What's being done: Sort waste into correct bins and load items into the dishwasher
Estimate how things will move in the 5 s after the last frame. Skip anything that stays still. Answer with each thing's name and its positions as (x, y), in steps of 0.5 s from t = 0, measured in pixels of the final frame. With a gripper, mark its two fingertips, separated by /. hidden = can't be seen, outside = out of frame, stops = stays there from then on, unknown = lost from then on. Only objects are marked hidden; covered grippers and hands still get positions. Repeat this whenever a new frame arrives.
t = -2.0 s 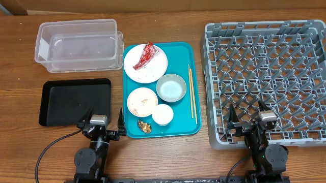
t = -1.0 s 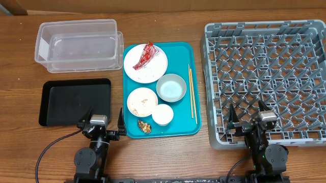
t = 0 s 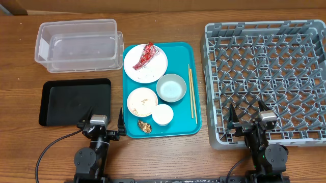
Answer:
robot's left gripper: (94, 107)/(121, 109) (94, 107)/(121, 109) (94, 107)/(121, 109) (94, 107)/(121, 109) (94, 107)/(121, 108) (96, 111)/(121, 110) (97, 93)/(124, 92) (95, 89)/(123, 87) (106, 66)/(132, 65) (131, 67)/(154, 68) (138, 72)/(156, 74)
robot's right gripper: (232, 104)/(259, 101) (232, 104)/(259, 101) (232, 104)/(259, 101) (232, 104)/(259, 101) (232, 104)/(258, 101) (233, 102)/(259, 101) (237, 97)/(265, 98) (231, 97)/(259, 98) (242, 96)/(273, 98) (253, 98)/(286, 103) (254, 98)/(287, 103)

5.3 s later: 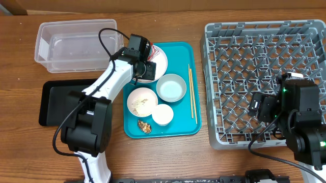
crumpled white napkin: hidden hidden (138, 35) hidden hidden hidden (101, 53) stops
red wrapper: (146, 56) (146, 56) (146, 56) (146, 56) (146, 56) (146, 56) (146, 56) (144, 55) (125, 28) (104, 11) (92, 16)
robot's left gripper: (139, 72)/(153, 73) (142, 74)/(148, 75) (144, 69)/(144, 69) (105, 26)/(105, 26) (93, 38)/(105, 36) (129, 47)/(143, 48) (134, 65)/(143, 65) (139, 66)/(139, 66) (132, 40)/(132, 40) (96, 35)/(96, 35) (91, 37)/(91, 37)

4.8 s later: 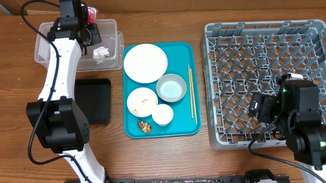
red wrapper: (92, 16) (92, 16) (94, 26) hidden hidden (89, 46) stops
white cup: (162, 115) (162, 115) (162, 115) (162, 115) (162, 115) (162, 115) (162, 115) (162, 115) (162, 115) (162, 115) (166, 101)
robot's left gripper: (91, 37)/(91, 37) (91, 37)/(91, 37) (92, 44)/(92, 44) (90, 52)/(98, 50) (83, 29)/(102, 24) (127, 67)/(144, 68) (121, 86)/(139, 86) (117, 95)/(137, 96) (135, 104)/(153, 109) (149, 110)/(160, 114) (155, 109)/(155, 109)
robot's right gripper: (254, 99)/(286, 104) (254, 99)/(286, 104) (254, 99)/(286, 104) (254, 99)/(286, 104) (254, 100)/(286, 105) (255, 98)/(287, 105) (271, 98)/(301, 113) (276, 98)/(304, 116) (257, 96)/(282, 110) stops

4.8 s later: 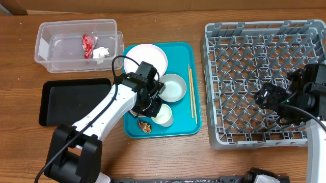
white cup: (162, 115) (172, 80) (189, 70) (200, 66) (204, 70) (205, 71) (205, 71) (205, 71) (206, 72) (222, 70) (281, 68)
robot's left gripper: (155, 113)/(155, 113) (163, 76)/(163, 76) (184, 59)/(184, 59) (196, 70)/(196, 70) (199, 72)/(199, 72) (199, 72)/(199, 72) (199, 72)/(199, 72) (199, 72)/(199, 72) (196, 71)/(198, 69) (154, 82)/(162, 79) (125, 70)/(140, 70)
robot's right gripper: (255, 96)/(280, 109) (258, 91)/(283, 104) (225, 80)/(237, 78) (209, 79)/(217, 69) (209, 77)/(214, 67) (204, 81)/(207, 69) (204, 79)/(207, 70) (204, 79)/(207, 71) (204, 79)/(208, 73) (214, 81)/(224, 81) (288, 72)/(304, 82)

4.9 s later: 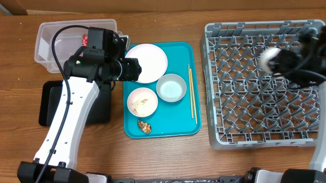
white cup: (272, 60) (319, 101) (309, 108) (306, 109) (303, 110) stops
robot's left gripper: (126, 70)/(141, 70) (124, 70)/(139, 70) (124, 70)/(139, 70) (124, 70)/(139, 70) (124, 70)/(139, 70) (124, 71)/(139, 71) (122, 74)/(135, 74) (104, 81)/(122, 78) stops
robot's right gripper: (271, 64)/(287, 72) (318, 95)/outside (306, 101)/(320, 115) (304, 101)/(318, 115) (299, 105)/(312, 118) (304, 82)/(324, 105) (269, 58)/(290, 73) (190, 63)/(214, 64) (178, 82)/(193, 83) (183, 91)/(190, 91) (188, 93)/(189, 93)

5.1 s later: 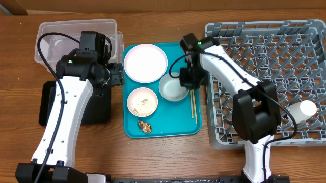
pale grey bowl: (174, 87) (220, 21) hidden hidden hidden hidden (324, 52) (310, 57) (291, 61) (286, 63) (283, 64)
robot's left gripper: (103, 81)/(122, 78) (102, 80)/(122, 76) (102, 79)/(123, 75) (102, 78)/(123, 74) (102, 78)/(123, 74) (102, 78)/(123, 74) (102, 78)/(123, 74) (102, 78)/(123, 74) (102, 78)/(123, 74) (103, 78)/(124, 74) (130, 88)/(151, 89)
robot's right gripper: (189, 89)/(189, 89) (243, 28)/(243, 28) (302, 20)/(302, 20) outside outside outside (325, 67)/(325, 67) (310, 67)/(310, 67) (281, 66)/(305, 70) (262, 61)/(293, 69) (247, 78)/(275, 86)

